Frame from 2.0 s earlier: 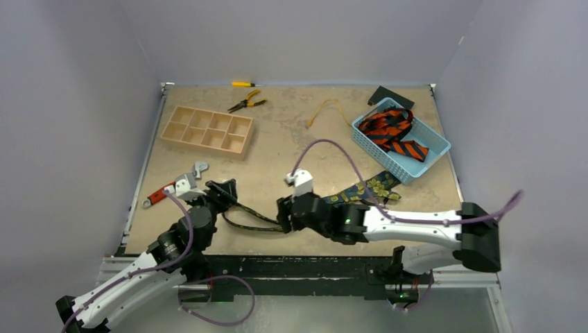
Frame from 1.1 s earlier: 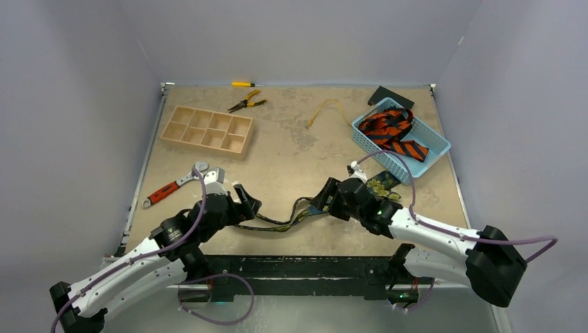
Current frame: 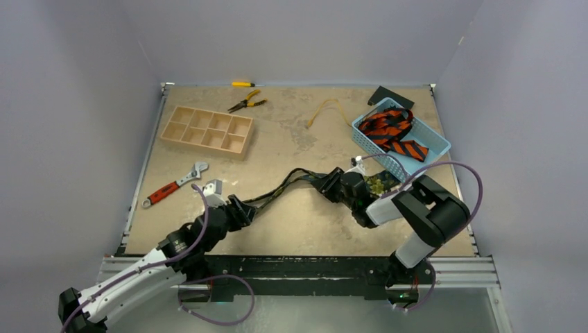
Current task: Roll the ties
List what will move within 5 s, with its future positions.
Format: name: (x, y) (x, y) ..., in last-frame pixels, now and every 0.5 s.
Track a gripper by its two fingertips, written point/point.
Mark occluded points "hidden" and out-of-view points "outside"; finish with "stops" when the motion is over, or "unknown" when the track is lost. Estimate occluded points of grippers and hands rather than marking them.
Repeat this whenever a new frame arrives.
blue floral tie: (314, 179) (314, 178) (314, 177) (314, 177) (314, 177) (314, 180) (319, 187) (312, 194) (308, 194) (315, 190) (307, 182)
robot's left gripper: (244, 210)/(256, 207) (235, 200)/(249, 196) (217, 203)/(237, 193) (214, 213)/(226, 206) (224, 212)/(226, 211) (231, 179)/(232, 179) (245, 138)/(247, 139) (235, 163)/(236, 163) (221, 164)/(222, 164) (253, 126)/(254, 126) (225, 127)/(227, 128)
robot's right gripper: (313, 182)/(318, 186) (311, 164)/(322, 167) (312, 160)/(327, 161) (312, 161)/(326, 162) (312, 159)/(326, 159) (312, 158)/(324, 155) (315, 154)/(327, 149) (316, 158)/(328, 154) (317, 166)/(330, 163) (320, 161)/(333, 158) (321, 160)/(334, 156)

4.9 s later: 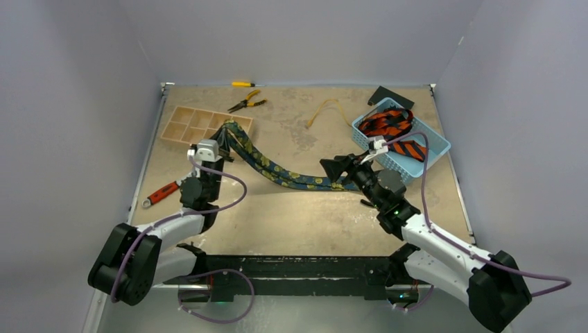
blue floral tie: (307, 182) (309, 183) (307, 183) (305, 183) (304, 183) (303, 183) (307, 192) (311, 198) (315, 199) (319, 197) (325, 195)
light blue plastic basket: (401, 139) (401, 139) (401, 139) (401, 139) (401, 139) (401, 139) (401, 139) (401, 139) (401, 138) (401, 137) (408, 126)
orange and black striped tie: (391, 132) (391, 132) (391, 132) (391, 132) (391, 132) (391, 132) (391, 132) (391, 132) (391, 131) (391, 129) (397, 119)
robot's left gripper: (225, 125)/(226, 125) (220, 155)/(236, 155) (201, 170)/(230, 165) (188, 167)/(217, 157) (194, 177)/(216, 163) (196, 178)/(213, 162) (195, 184)/(209, 169) (207, 189)/(221, 177) (215, 190)/(227, 179) (221, 192)/(232, 183) (229, 192)/(239, 184)
robot's right gripper: (322, 159)/(335, 156) (320, 160)/(333, 157) (321, 159)/(334, 156) (318, 164)/(330, 162) (290, 175)/(303, 173) (294, 182)/(304, 182) (305, 190)/(314, 191) (315, 197)/(328, 199) (334, 165)/(348, 171) (368, 167)/(379, 178) (387, 150)/(397, 162)

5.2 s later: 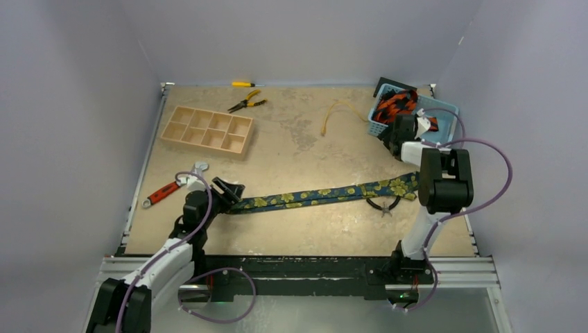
blue floral tie: (329, 195) (329, 195) (337, 196) (351, 196) (354, 197) (362, 196) (373, 195) stops
robot's left gripper: (232, 193)/(242, 186) (229, 189)/(240, 183) (221, 195)/(234, 185) (221, 194)/(235, 184) (227, 195)/(240, 186) (232, 200)/(244, 191) (241, 198)/(252, 192) (256, 209)/(266, 203) (275, 190)/(277, 189) (276, 210)/(277, 210) (276, 222)/(277, 222)
robot's right gripper: (384, 137)/(395, 148) (354, 124)/(367, 133) (339, 181)/(351, 188) (363, 176)/(372, 187) (312, 180)/(323, 184) (329, 189)/(339, 195) (318, 188)/(330, 189) (296, 204)/(304, 202) (299, 210)/(305, 208) (301, 212)/(308, 211) (301, 213)/(313, 212)

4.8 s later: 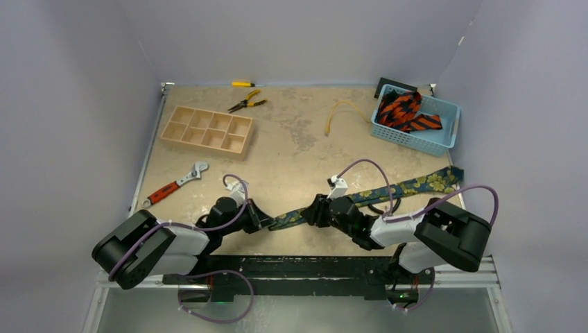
blue floral tie: (373, 196) (372, 196) (371, 196) (370, 196) (364, 189) stops
robot's left gripper: (276, 221)/(276, 220) (273, 218)/(274, 218) (267, 214)/(268, 214) (265, 212)/(266, 212) (256, 205)/(256, 205) (254, 202)/(255, 202) (265, 198)/(266, 198) (272, 203)/(273, 203) (268, 208)/(269, 208) (255, 220)/(267, 208) (259, 226)/(267, 217)
robot's right gripper: (301, 213)/(309, 212) (295, 207)/(305, 206) (302, 214)/(313, 213) (315, 216)/(327, 218) (316, 192)/(329, 196) (296, 183)/(308, 182) (286, 189)/(291, 189) (295, 200)/(299, 200) (301, 203)/(306, 203) stops

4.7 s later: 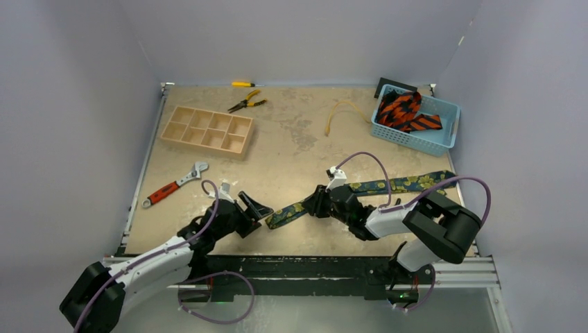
blue floral tie: (367, 189) (367, 189) (367, 189) (369, 188) (366, 188) (360, 188) stops
robot's left gripper: (260, 223)/(271, 211) (263, 225)/(269, 217) (269, 224)/(271, 221) (268, 214)/(268, 213) (265, 195)/(267, 195) (247, 198)/(249, 197) (246, 195)/(247, 195) (247, 198)/(250, 197) stops
robot's right gripper: (303, 203)/(308, 203) (303, 203)/(308, 203) (303, 203)/(308, 203) (300, 198)/(309, 197) (291, 182)/(299, 181) (285, 192)/(292, 191) (263, 184)/(268, 184) (266, 190)/(271, 190) stops

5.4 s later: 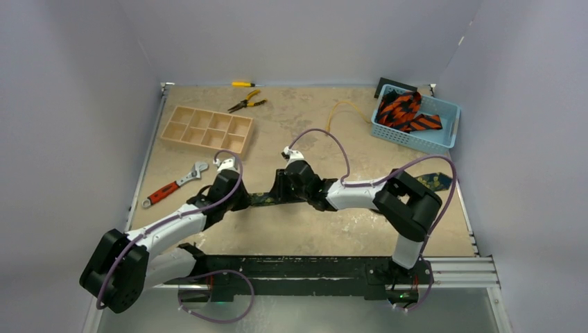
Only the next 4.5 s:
blue floral tie: (356, 189) (355, 189) (356, 189) (359, 189) (361, 189) (363, 189) (366, 189) stops
robot's left gripper: (249, 199)/(251, 198) (247, 200)/(248, 200) (251, 196)/(252, 195) (266, 192)/(267, 192) (266, 192)/(268, 192) (270, 191)/(271, 191) (280, 192)/(281, 192) (283, 195)/(286, 196) (282, 193)/(290, 194) (283, 190)/(294, 191)
robot's right gripper: (270, 194)/(275, 194) (261, 195)/(264, 195) (262, 196)/(262, 196) (263, 195)/(265, 195) (272, 196)/(275, 195) (292, 194)/(295, 194) (290, 193)/(293, 193) (295, 196)/(300, 196) stops

